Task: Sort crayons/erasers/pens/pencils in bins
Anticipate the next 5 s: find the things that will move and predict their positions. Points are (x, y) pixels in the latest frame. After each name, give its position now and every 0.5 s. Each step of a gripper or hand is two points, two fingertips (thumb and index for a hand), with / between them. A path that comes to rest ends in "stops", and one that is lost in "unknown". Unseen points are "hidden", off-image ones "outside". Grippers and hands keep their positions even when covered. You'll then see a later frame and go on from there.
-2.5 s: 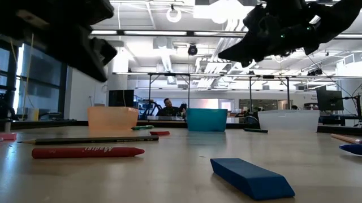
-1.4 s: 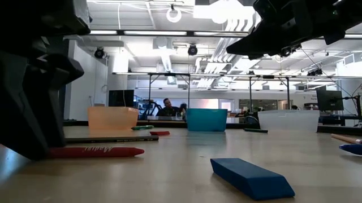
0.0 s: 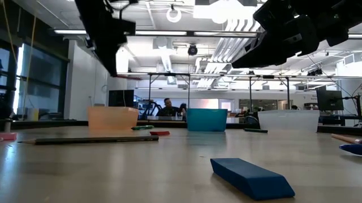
robot's left gripper: (113, 75)/(113, 76) (110, 99)/(110, 99) (110, 115)/(110, 116) (117, 92)/(119, 93) (138, 81)/(139, 81) (137, 71)/(137, 71) (132, 51)/(132, 51) (134, 51)/(134, 51) (136, 46)/(136, 46) (142, 40)/(142, 40) (142, 38)/(142, 38)
robot's right gripper: (233, 66)/(233, 66) (235, 70)/(235, 70) (235, 73)/(235, 73) (232, 73)/(232, 73) (226, 69)/(226, 69) (245, 75)/(245, 75) (285, 93)/(285, 93) (345, 100)/(345, 100) (339, 97)/(351, 103) (360, 104)/outside outside

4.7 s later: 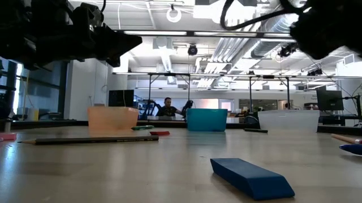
robot's left gripper: (142, 40)/(142, 40) (142, 39)/(142, 39) (142, 39)/(142, 39) (142, 39)/(142, 39) (142, 40)/(142, 40) (142, 40)/(142, 40) (142, 40)/(142, 40) (143, 47)/(143, 47) (144, 55)/(144, 55) (153, 68)/(153, 68) (112, 90)/(112, 90)
robot's right gripper: outside outside outside outside outside outside outside outside (313, 73)/(313, 73) (253, 67)/(253, 67) (238, 66)/(238, 66)

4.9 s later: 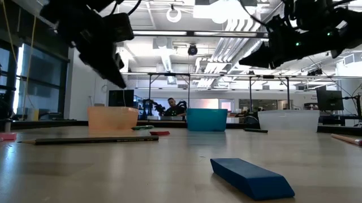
black pencil: (89, 140) (89, 140) (89, 140) (89, 138) (88, 136) (112, 119) (152, 92) (173, 82) (202, 92) (205, 104) hidden
robot's left gripper: (123, 86)/(123, 86) (79, 108)/(77, 106) (58, 132)/(54, 131) (34, 145)/(29, 145) (23, 140)/(22, 140) (66, 113)/(66, 113) (134, 91)/(134, 90) (161, 84)/(161, 84) (193, 94)/(193, 94) (193, 106)/(193, 105) (191, 107)/(193, 105)

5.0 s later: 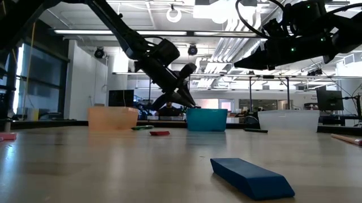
blue eraser: (252, 178) (252, 178) (252, 178) (252, 178) (252, 178) (252, 178) (252, 178) (252, 178) (252, 178) (252, 178) (235, 133)
robot's left gripper: (191, 107)/(193, 105) (190, 93)/(192, 91) (194, 68)/(194, 68) (179, 73)/(179, 73) (158, 63)/(158, 63) (155, 61)/(155, 61) (149, 67)/(149, 67) (137, 75)/(137, 75) (130, 76)/(130, 76) stops
robot's right gripper: (234, 65)/(234, 65) (234, 65)/(234, 65) (234, 65)/(234, 65) (237, 73)/(237, 73) (240, 79)/(240, 79) (243, 76)/(243, 76) (249, 92)/(249, 92) (241, 99)/(248, 102) (211, 125)/(264, 133) (229, 183)/(281, 180) (258, 170)/(268, 169)

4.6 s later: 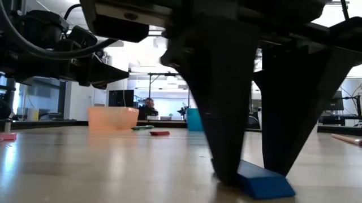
blue eraser: (252, 178) (231, 122) (211, 65) (219, 80) (252, 97) (279, 105) hidden hidden hidden hidden hidden
robot's left gripper: (129, 75)/(129, 75) (129, 75)/(129, 75) (128, 77)/(128, 77) (126, 84)/(126, 84) (128, 87)/(128, 87) (135, 86)/(135, 86) (136, 84)/(136, 84) (135, 85)/(135, 85) (135, 85)/(135, 85) (136, 71)/(136, 71) (145, 69)/(145, 69)
robot's right gripper: (241, 184)/(280, 181) (250, 148)/(261, 148) (214, 64)/(217, 65) (221, 79)/(221, 79) (258, 99)/(259, 99) (282, 107)/(283, 107) (280, 118)/(281, 117) (279, 123)/(280, 123) (278, 125)/(283, 123) (269, 103)/(271, 103) (257, 90)/(257, 90)

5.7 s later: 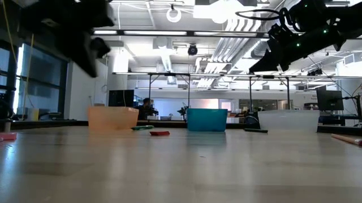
pink pencil: (1, 139) (1, 139) (1, 139) hidden (44, 100) (120, 73) (176, 76) (205, 88) hidden hidden hidden
hand on the left: outside outside outside outside outside outside outside outside outside (129, 124)/(154, 78) (88, 54)/(95, 17)
robot's left gripper: (95, 75)/(95, 75) outside outside outside (38, 113)/(37, 112) (140, 64)/(140, 63) (179, 65)/(180, 64) (204, 80)/(205, 80) (205, 102)/(205, 102) (203, 107)/(205, 104) (201, 103)/(203, 101)

